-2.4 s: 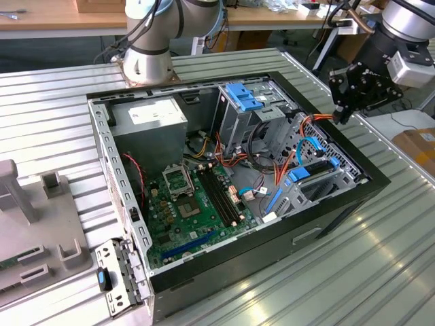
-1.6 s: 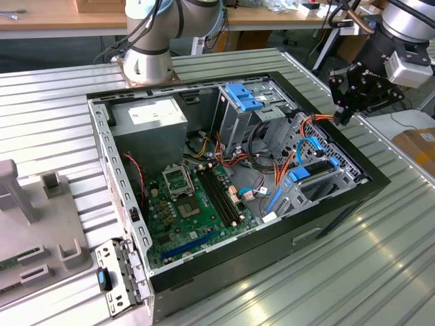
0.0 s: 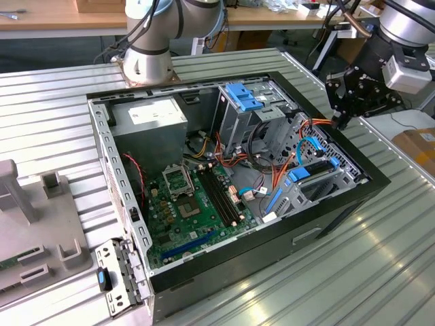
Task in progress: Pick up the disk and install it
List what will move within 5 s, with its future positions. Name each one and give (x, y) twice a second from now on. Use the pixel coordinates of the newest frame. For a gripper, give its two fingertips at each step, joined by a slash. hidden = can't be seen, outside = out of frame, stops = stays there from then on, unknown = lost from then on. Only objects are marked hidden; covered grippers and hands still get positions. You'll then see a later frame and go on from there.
red and orange power cable: (300, 136) (300, 138) (299, 140) (298, 142) (298, 142) (299, 142) (301, 143) (303, 144) (305, 145) stops
gripper: (337, 123)/(340, 124) (333, 126)/(336, 126) (333, 131)/(336, 132) (334, 132)/(338, 133) (335, 133)/(339, 134) (336, 134)/(339, 135) (337, 134)/(340, 136) (338, 135)/(341, 137) stops

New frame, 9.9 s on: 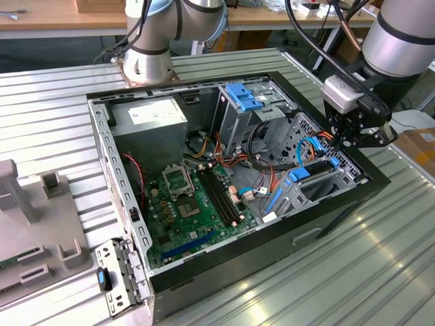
red and orange power cable: (309, 150) (307, 153) (305, 154) (304, 156) (303, 156) (303, 156) stops
gripper: (337, 143)/(340, 146) (332, 146)/(334, 148) (329, 148)/(331, 150) (327, 150)/(330, 152) (325, 151)/(328, 154) (324, 150)/(326, 152) (323, 152)/(325, 155) (324, 152)/(326, 155) (323, 154)/(326, 156) stops

